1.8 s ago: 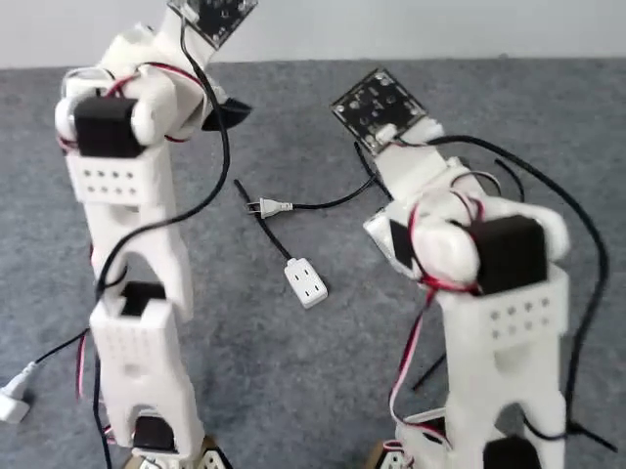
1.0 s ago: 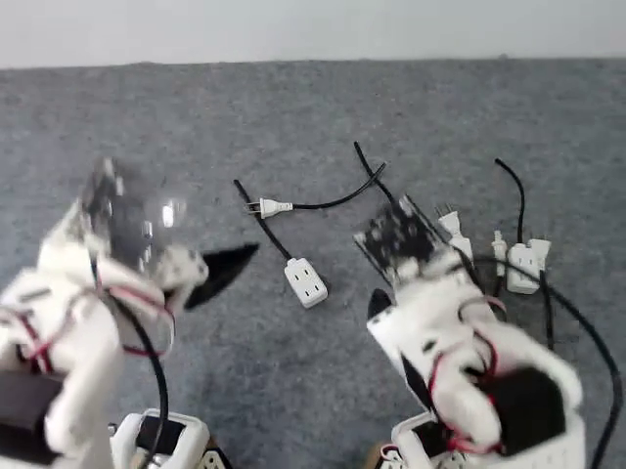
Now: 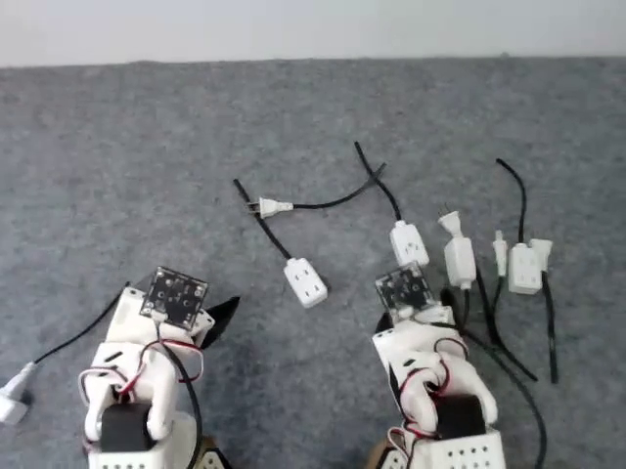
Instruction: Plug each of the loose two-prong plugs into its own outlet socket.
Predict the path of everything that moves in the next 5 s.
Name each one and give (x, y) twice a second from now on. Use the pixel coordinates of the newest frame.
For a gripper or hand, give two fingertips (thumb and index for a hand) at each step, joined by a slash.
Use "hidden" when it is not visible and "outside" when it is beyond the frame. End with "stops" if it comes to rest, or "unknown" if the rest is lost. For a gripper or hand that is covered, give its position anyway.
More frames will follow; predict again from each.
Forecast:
white two-prong plug with black cord: (305, 202) (305, 202) (305, 202) (305, 209) (302, 244) (300, 278) (277, 292) (288, 313) (303, 319) stops
white outlet socket with black cord: (292, 264) (292, 264) (292, 264) (292, 264) (291, 264) (291, 264) (251, 283) (242, 287) stops
left gripper: (168, 272)/(240, 297) (168, 267)/(237, 289) (167, 263)/(235, 280) (166, 259)/(232, 273) (166, 256)/(228, 269) (166, 254)/(224, 265) stops
right gripper: (385, 313)/(446, 288) (383, 324)/(441, 298) (381, 335)/(437, 308) (379, 344)/(433, 317) stops
human hand: outside outside outside (374, 199)/(370, 175) (352, 229)/(344, 213) (329, 260)/(318, 250) (308, 293)/(279, 276) (302, 313)/(273, 312) (361, 267)/(332, 260) outside outside

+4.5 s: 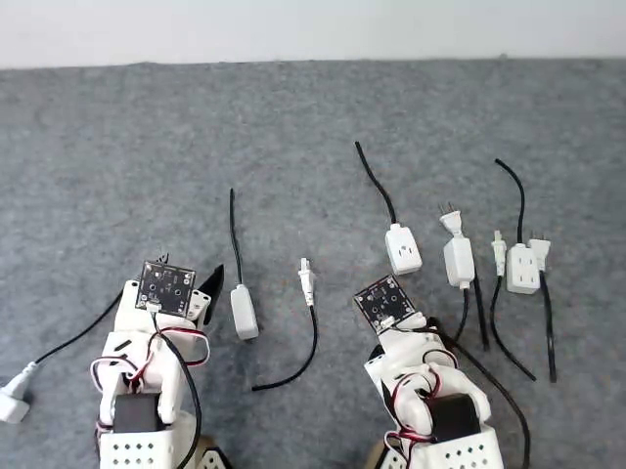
white outlet socket with black cord: (242, 287) (242, 287) (242, 287) (242, 287) (242, 287) (242, 287) (242, 287) (233, 290) (219, 294) (213, 296) (213, 296)
left gripper: (166, 254)/(223, 264) (166, 254)/(223, 265) (155, 274)/(178, 279) (149, 254)/(180, 258) (144, 235)/(182, 237) (219, 249)/(260, 263) (248, 281)/(290, 305) (225, 287)/(260, 305) (191, 270)/(227, 279) (158, 258)/(199, 261) (141, 254)/(185, 254)
right gripper: (379, 344)/(433, 317) (379, 344)/(433, 317) (385, 322)/(445, 299) (411, 305)/(469, 285) (437, 287)/(492, 271) (408, 278)/(461, 262) (398, 277)/(450, 261) (389, 278)/(440, 262) (377, 280)/(425, 265) (338, 286)/(379, 269) (304, 296)/(339, 276)

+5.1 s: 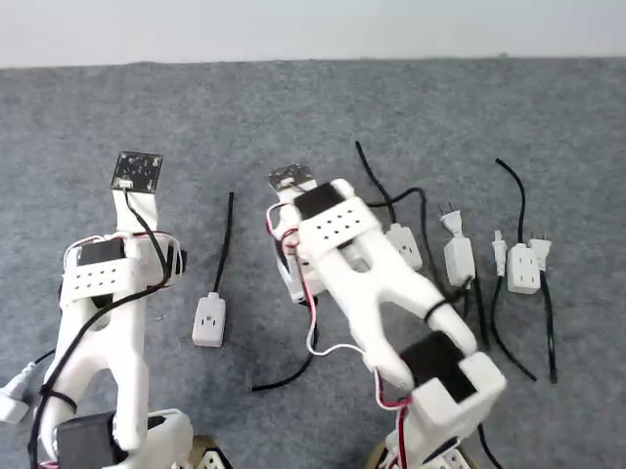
white two-prong plug with black cord: (305, 320) (305, 320) (305, 320) (309, 320) (316, 322) (331, 283) (332, 271) (325, 302) (325, 311) (327, 311) (329, 313)
left gripper: (140, 254)/(184, 254) (135, 254)/(178, 253) (133, 254)/(176, 253) (133, 254)/(176, 253) (139, 254)/(183, 254) (168, 208)/(214, 210) (192, 178)/(239, 187) (204, 190)/(248, 209) (223, 208)/(267, 234) (229, 213)/(271, 238) (233, 214)/(271, 241)
right gripper: (301, 298)/(336, 278) (288, 310)/(324, 283) (295, 296)/(323, 278) (301, 288)/(317, 279) (304, 295)/(319, 286) (304, 243)/(318, 234) (295, 220)/(308, 210) (280, 247)/(292, 236) (276, 255)/(288, 244) stops

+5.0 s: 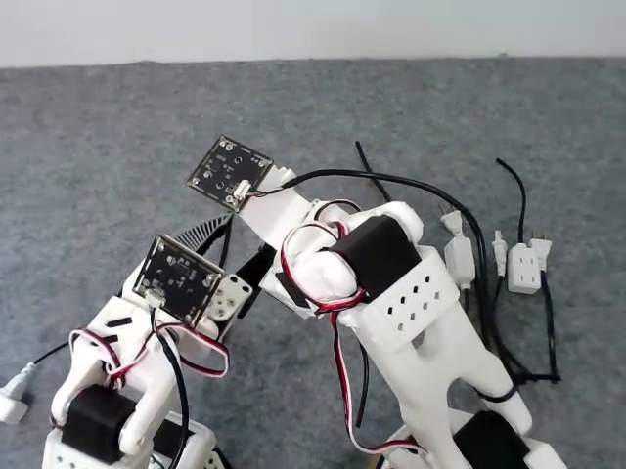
white two-prong plug with black cord: (330, 313) (333, 314) (334, 315) stops
left gripper: (233, 214)/(271, 241) (221, 206)/(262, 229) (215, 206)/(260, 230) (242, 222)/(282, 251) (229, 217)/(268, 237) (228, 213)/(269, 238) (238, 220)/(278, 249) (238, 222)/(277, 250) (233, 220)/(270, 245) (234, 220)/(272, 245) (237, 222)/(275, 247)
right gripper: (277, 258)/(289, 247) (278, 262)/(289, 251) (278, 263)/(290, 253) (281, 267)/(292, 256) stops

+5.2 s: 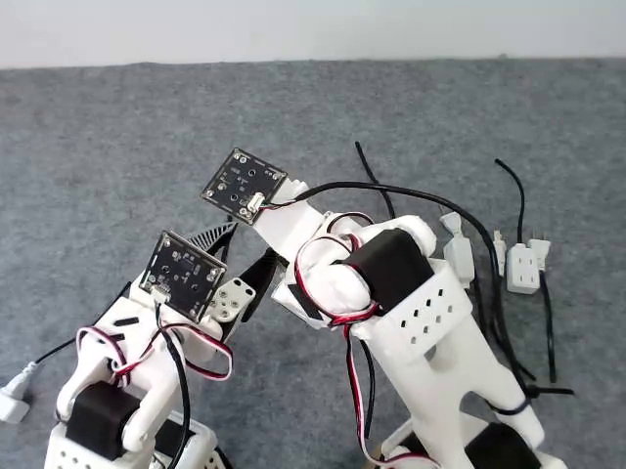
white two-prong plug with black cord: (333, 320) (332, 319) (340, 319) (345, 315) (349, 303) (338, 293) (295, 289) (237, 285) (207, 291) (199, 302) (199, 305)
left gripper: (238, 222)/(276, 248) (240, 224)/(280, 253) (243, 223)/(282, 251) (247, 223)/(284, 250) (254, 228)/(290, 251) (208, 217)/(248, 225) (123, 213)/(161, 208) (35, 223)/(67, 212) (0, 228)/(29, 214) (0, 230)/(28, 214) (0, 229)/(20, 209)
right gripper: (284, 269)/(295, 258) (282, 270)/(293, 259) (284, 269)/(295, 258) (287, 267)/(299, 257) (294, 265)/(306, 254) (293, 264)/(305, 253) (268, 267)/(281, 258) (232, 273)/(247, 266) (210, 288)/(224, 279) (201, 306)/(211, 293) (203, 313)/(209, 298)

